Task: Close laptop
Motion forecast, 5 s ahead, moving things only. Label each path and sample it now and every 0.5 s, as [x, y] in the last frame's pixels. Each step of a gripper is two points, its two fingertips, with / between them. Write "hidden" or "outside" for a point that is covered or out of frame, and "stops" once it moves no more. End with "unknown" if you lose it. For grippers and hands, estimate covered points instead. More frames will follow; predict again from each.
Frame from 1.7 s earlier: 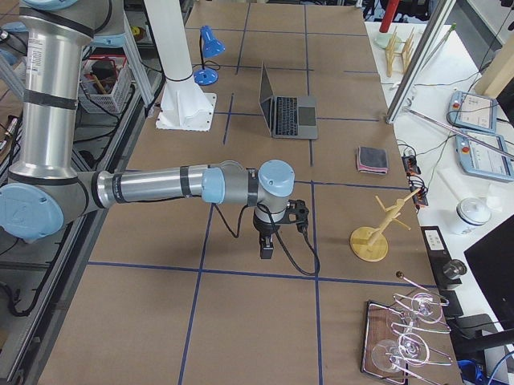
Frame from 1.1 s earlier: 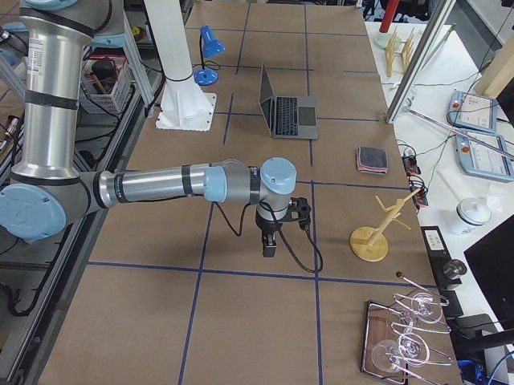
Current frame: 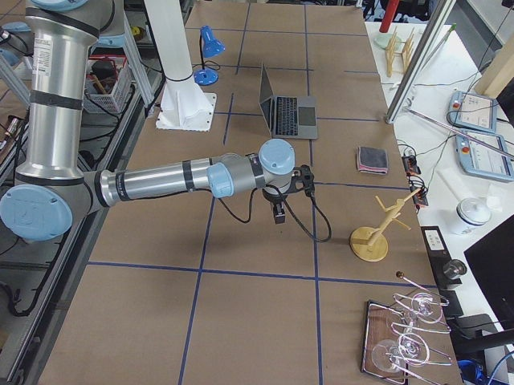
robot's left gripper: [296, 3]/[292, 8] [287, 23]/[284, 27] [276, 40]/[273, 41] [258, 56]/[255, 57] [250, 67]/[248, 67] [250, 72]/[250, 72] [253, 74]/[253, 74] [254, 75]/[254, 75] [254, 75]/[254, 75] [255, 75]/[255, 75] [262, 74]/[262, 74]
robot's right gripper: [272, 192]/[277, 217] [267, 159]/[269, 182] [251, 134]/[251, 155] [233, 120]/[233, 141] [232, 106]/[232, 118] [238, 102]/[238, 102] [240, 101]/[240, 101] [249, 101]/[249, 101] [256, 101]/[256, 101] [259, 102]/[259, 102] [263, 102]/[263, 102]

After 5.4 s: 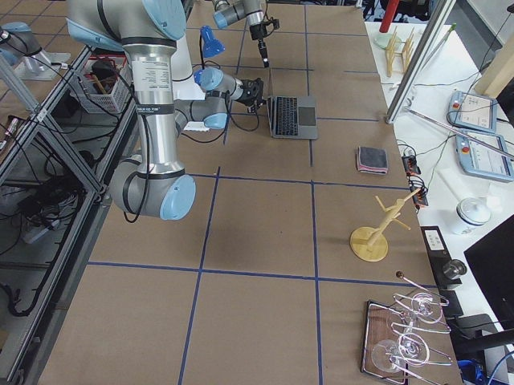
robot's left gripper: [267, 72]/[267, 72] [274, 73]/[274, 73] [282, 76]/[282, 76] [288, 80]/[288, 80] [294, 86]/[294, 86] [299, 98]/[299, 98] [297, 98]/[299, 101] [293, 86]/[296, 93] [290, 68]/[291, 77] [288, 41]/[285, 50] [291, 10]/[286, 18]
robot's right gripper: [265, 103]/[265, 103] [272, 104]/[272, 104] [282, 109]/[282, 109] [292, 113]/[292, 113] [302, 118]/[302, 118] [305, 130]/[304, 131] [302, 131]/[300, 137] [299, 125]/[297, 132] [297, 124]/[295, 135] [292, 143]/[295, 158] [284, 187]/[292, 208]

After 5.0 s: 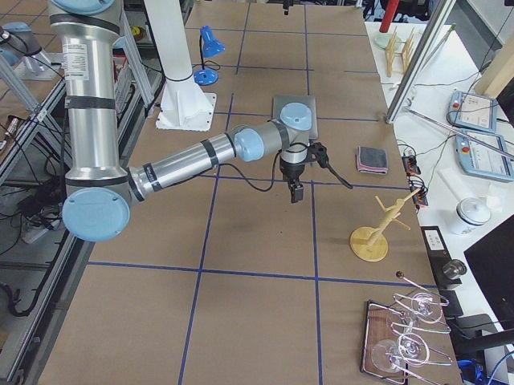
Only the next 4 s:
robot's left gripper: [291, 12]/[286, 20] outside/[283, 5] outside/[276, 5] outside/[274, 5] stops
robot's right gripper: [286, 182]/[293, 202] [263, 226]/[270, 252] [261, 231]/[264, 259] stops

